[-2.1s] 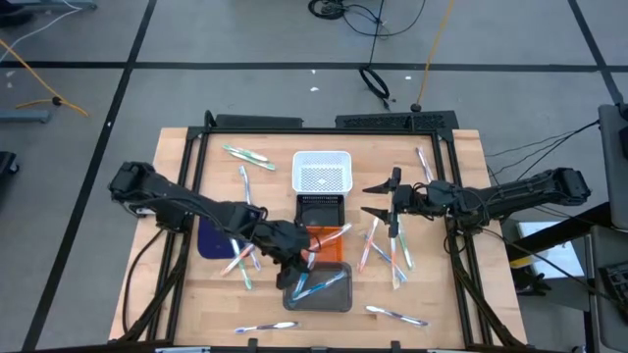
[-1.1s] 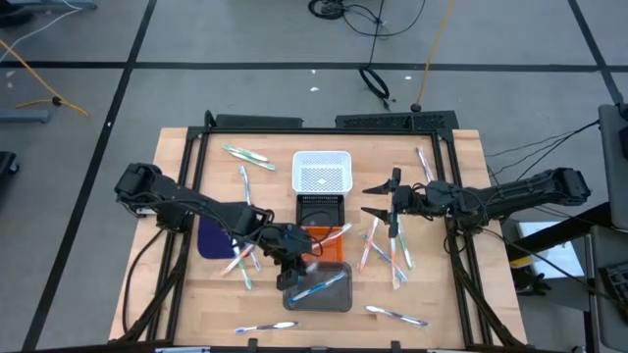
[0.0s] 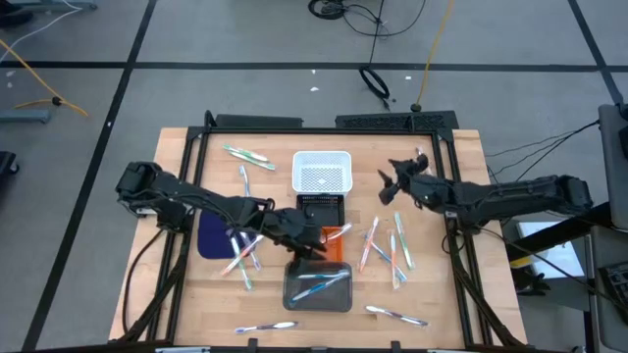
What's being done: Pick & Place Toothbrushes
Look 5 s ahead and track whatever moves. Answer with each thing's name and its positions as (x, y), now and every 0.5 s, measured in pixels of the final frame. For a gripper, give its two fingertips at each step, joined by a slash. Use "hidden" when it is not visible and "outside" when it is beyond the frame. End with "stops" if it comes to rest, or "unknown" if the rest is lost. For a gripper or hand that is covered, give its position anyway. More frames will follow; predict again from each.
purple wrapped toothbrush: (427, 170) (427, 170) (427, 170) (427, 170) (427, 170) (428, 170) (404, 171) (379, 174) (369, 188) (362, 194) (357, 194)
robot's left gripper: (326, 250)/(326, 258) (330, 235)/(330, 243) (331, 225)/(332, 232) (332, 224)/(332, 231) (331, 224)/(332, 231) (331, 224)/(332, 231) (331, 224)/(332, 231) (337, 219)/(338, 226) (348, 205)/(349, 212) (353, 193)/(354, 201) (350, 185)/(353, 193)
robot's right gripper: (380, 168)/(390, 160) (405, 158)/(417, 154) (413, 165)/(424, 161) (415, 167)/(426, 163) (422, 177)/(434, 172) (426, 178)/(427, 178) (401, 173)/(402, 173) (377, 175)/(377, 175) (367, 191)/(367, 191) (360, 197)/(360, 196) (355, 197)/(355, 197)

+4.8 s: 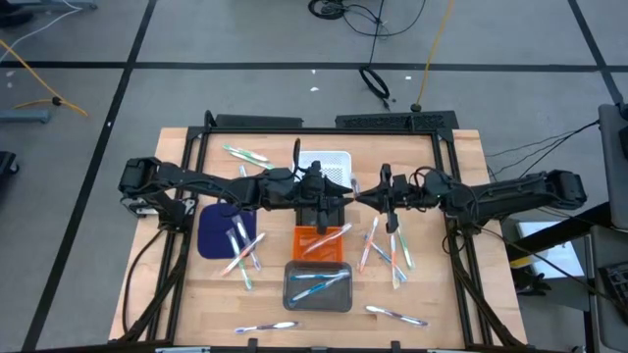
purple wrapped toothbrush: (357, 194) (357, 193) (352, 194) (347, 194) (333, 189) (316, 183) (305, 181) (309, 189) (323, 210) stops
robot's left gripper: (353, 190)/(354, 198) (351, 186)/(353, 195) (352, 185)/(354, 193) (351, 193)/(351, 193) (336, 193)/(336, 193) (323, 190)/(323, 191) (320, 194)/(320, 194) (317, 196)/(318, 197) (318, 196)/(321, 202) (324, 193)/(327, 200) (325, 197)/(328, 204)
robot's right gripper: (355, 198)/(355, 197) (355, 197)/(355, 197) (351, 200)/(351, 199) (350, 203)/(350, 198) (350, 207)/(350, 197) (350, 207)/(350, 197) (350, 207)/(350, 197) (350, 207)/(350, 197) (350, 205)/(350, 196) (355, 216)/(355, 208) (367, 223)/(369, 217)

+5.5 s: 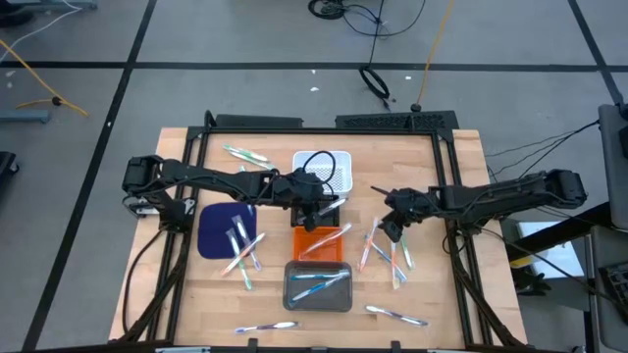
orange wrapped toothbrush: (368, 244) (368, 244) (368, 244) (368, 244) (369, 243) (368, 231) (368, 216) (367, 204) (359, 201) (351, 199) (349, 199)
robot's left gripper: (325, 197)/(328, 205) (325, 197)/(328, 205) (325, 197)/(328, 205) (325, 197)/(328, 205) (325, 197)/(328, 205) (326, 197)/(328, 205) (334, 197)/(336, 205) (343, 194)/(345, 202) (347, 194)/(349, 203) stops
robot's right gripper: (379, 227)/(383, 221) (378, 228)/(382, 224) (376, 227)/(380, 223) (372, 228)/(375, 224) (369, 226)/(369, 226) (367, 219)/(367, 219) (371, 203)/(371, 203) (375, 191)/(375, 191) (363, 188)/(363, 188) (353, 187)/(353, 187) (353, 188)/(353, 188)

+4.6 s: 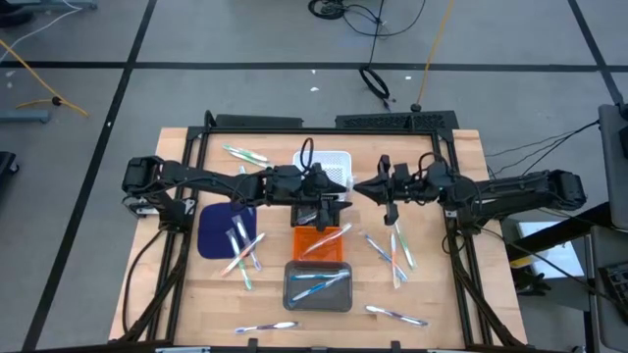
orange wrapped toothbrush: (349, 198) (349, 199) (349, 199) (333, 208) (323, 224) (321, 235) stops
robot's left gripper: (349, 190)/(352, 204) (350, 193)/(351, 197) (349, 199)/(349, 199) (334, 203)/(334, 203) (322, 224)/(322, 224) (321, 234)/(321, 234) (320, 236)/(320, 236) (318, 235)/(318, 237) (318, 231)/(320, 238) stops
robot's right gripper: (353, 187)/(353, 187) (353, 188)/(353, 188) (353, 191)/(353, 191) (358, 200)/(358, 193) (360, 204)/(359, 197) (360, 206)/(360, 199) (362, 209)/(362, 202) (365, 213)/(365, 207) (373, 219)/(374, 214) (391, 222)/(394, 217) (402, 223)/(406, 219)

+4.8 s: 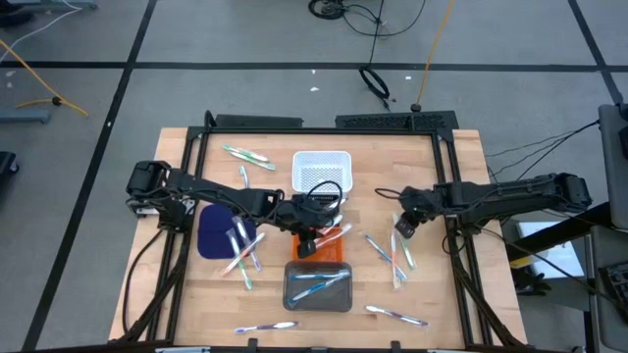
green wrapped toothbrush: (403, 241) (403, 244) (403, 246) (403, 246) (403, 244) (392, 233) (374, 211) (360, 198) (356, 193) stops
robot's left gripper: (322, 228)/(323, 236) (322, 228)/(323, 236) (323, 228)/(324, 236) (323, 228)/(324, 236) (326, 228)/(327, 235) (330, 225)/(331, 232) (344, 219)/(344, 227) (347, 201)/(350, 209) (354, 191)/(355, 199) (354, 185)/(357, 197) (358, 181)/(362, 194)
robot's right gripper: (401, 221)/(405, 217) (398, 230)/(401, 226) (394, 234)/(397, 230) (395, 234)/(398, 230) (397, 233)/(397, 232) (387, 224)/(387, 224) (368, 202)/(368, 202) (363, 190)/(363, 190) (364, 185)/(364, 185) stops

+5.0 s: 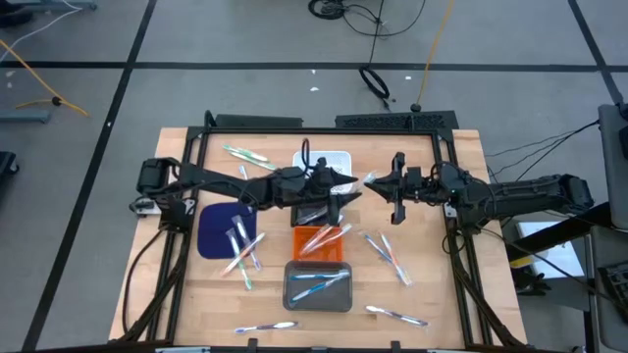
green wrapped toothbrush: (355, 190) (355, 191) (350, 187) (338, 176) (327, 164) (317, 159) (311, 164) (309, 167) stops
robot's left gripper: (358, 181)/(362, 194) (360, 188)/(361, 189) (358, 187)/(358, 187) (338, 163)/(338, 163) (325, 154)/(325, 154) (323, 158)/(323, 159) (321, 158)/(324, 162) (320, 157)/(325, 165) (326, 170)/(331, 178) (329, 179)/(333, 188) (330, 180)/(333, 189)
robot's right gripper: (365, 183)/(365, 183) (362, 185)/(362, 185) (363, 185)/(363, 183) (363, 186)/(364, 177) (359, 189)/(360, 180) (359, 189)/(360, 180) (359, 189)/(360, 180) (361, 206)/(361, 198) (383, 239)/(385, 233) (396, 253)/(399, 248) (394, 258)/(397, 254)

